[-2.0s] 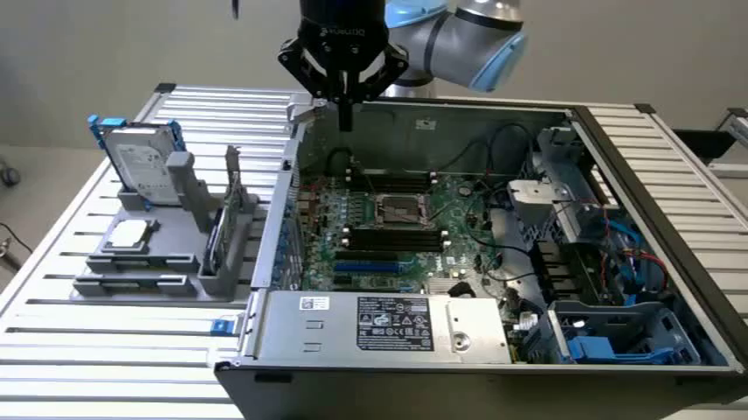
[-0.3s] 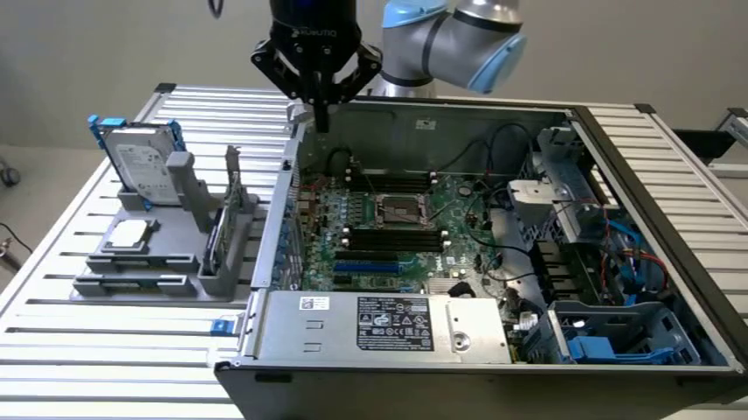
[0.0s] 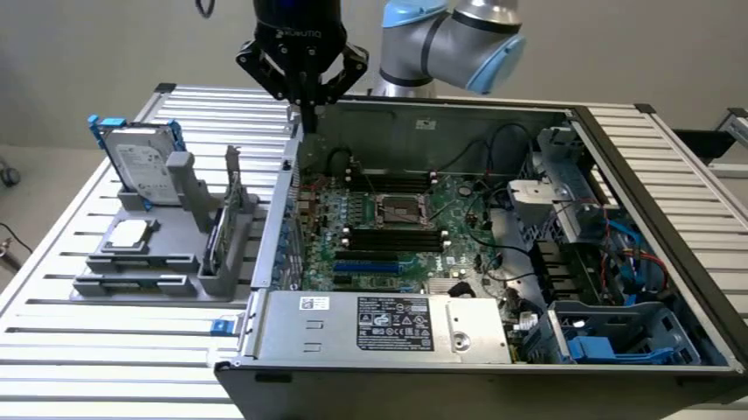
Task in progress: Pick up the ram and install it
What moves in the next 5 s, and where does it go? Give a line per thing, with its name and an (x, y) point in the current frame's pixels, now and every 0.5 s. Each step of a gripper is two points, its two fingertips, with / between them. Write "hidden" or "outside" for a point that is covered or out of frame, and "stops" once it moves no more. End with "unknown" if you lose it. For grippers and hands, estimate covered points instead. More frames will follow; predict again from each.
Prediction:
gripper: (310, 126)/(310, 126) (290, 128)/(289, 128) (269, 131)/(268, 131) (248, 134)/(247, 134) (226, 137)/(226, 137) (206, 140)/(205, 140) (186, 144)/(186, 143) (167, 147)/(166, 147) (147, 151)/(146, 151) (127, 155)/(127, 155) (113, 160)/(112, 160)

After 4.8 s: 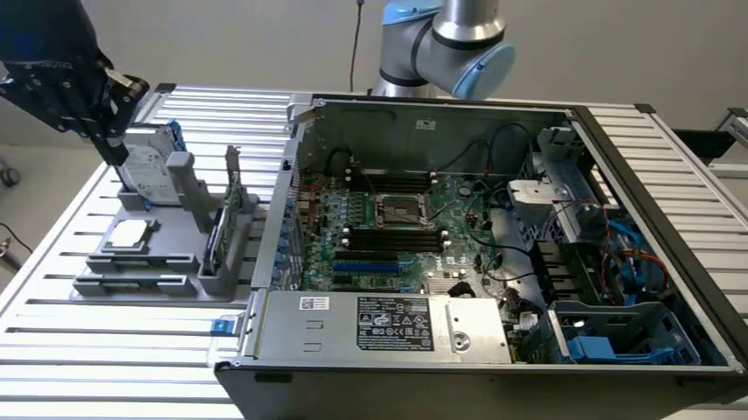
gripper: (117, 158)/(117, 158) (107, 163)/(106, 163) (98, 168)/(98, 168) (94, 171)/(93, 171) (94, 171)/(93, 171) (94, 171)/(93, 171) (94, 171)/(93, 171) (93, 172)/(93, 172) (92, 174)/(91, 174) stops

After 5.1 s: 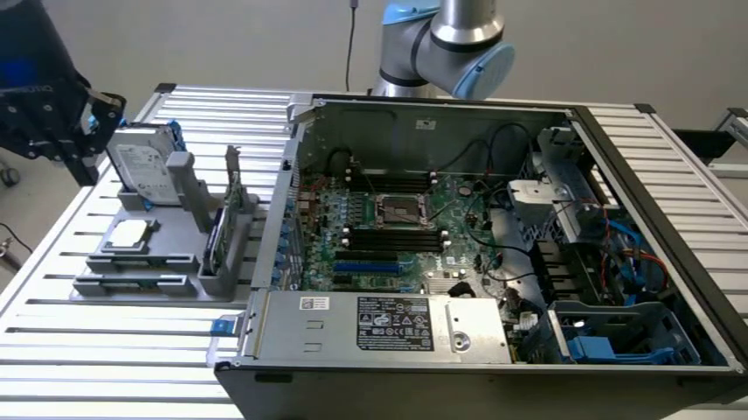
gripper: (89, 178)/(88, 178) (88, 179)/(87, 180) (88, 182)/(87, 182) (88, 184)/(87, 184) (88, 186)/(87, 186) (89, 188)/(88, 188) (90, 191)/(89, 191) (91, 193)/(90, 194) (92, 196)/(91, 196) (93, 198)/(93, 199) (95, 201)/(94, 201)

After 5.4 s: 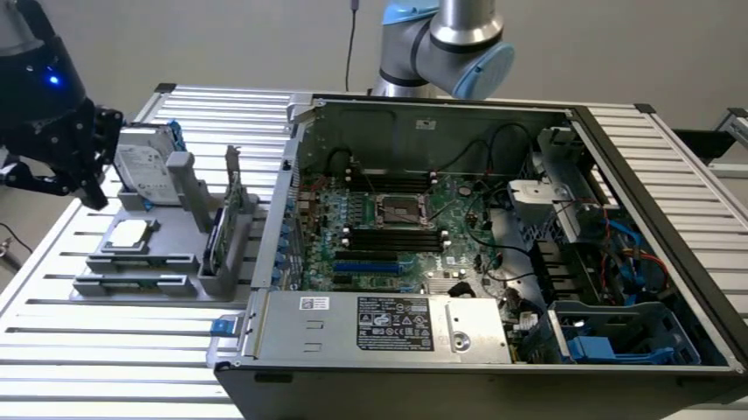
gripper: (96, 203)/(96, 204) (98, 206)/(97, 207) (100, 209)/(100, 210) (102, 213)/(102, 213) (108, 213)/(102, 222) (112, 214)/(100, 235) (109, 227)/(98, 249) (109, 234)/(98, 256) (110, 239)/(99, 261) (110, 244)/(99, 266) (111, 248)/(101, 270)

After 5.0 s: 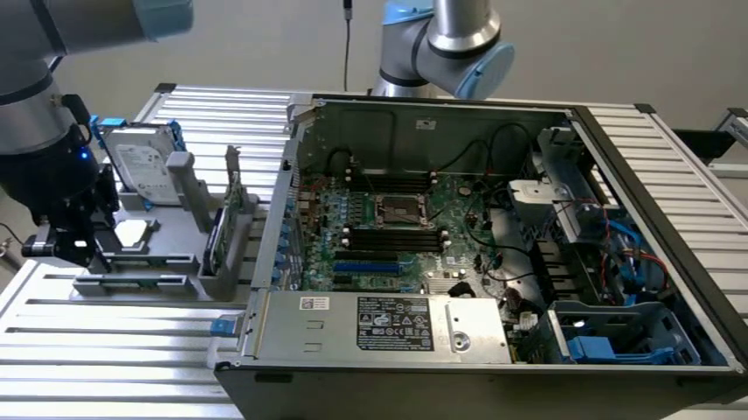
gripper: (111, 248)/(101, 270) (113, 253)/(103, 275) (117, 257)/(107, 279) (120, 261)/(110, 282) (123, 264)/(114, 285) (127, 267)/(118, 288) (132, 271)/(123, 292) (134, 274)/(126, 294) (134, 277)/(128, 292) stops

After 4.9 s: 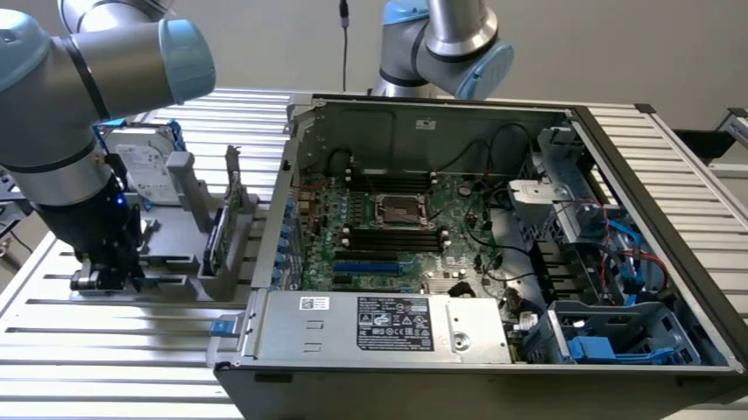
green RAM stick: (134, 283) (134, 283) (134, 283) (131, 281) (129, 279) (127, 278) (124, 273) (120, 266) (118, 256) (118, 244) (118, 233)
gripper: (134, 279)/(130, 290) (133, 282)/(131, 286) (133, 282)/(132, 285) (133, 282)/(132, 285) (132, 281)/(131, 284) (128, 278)/(126, 280) (123, 272)/(121, 275) (118, 264)/(116, 267) (115, 253)/(113, 256) (115, 242)/(114, 245) (122, 229)/(120, 232)

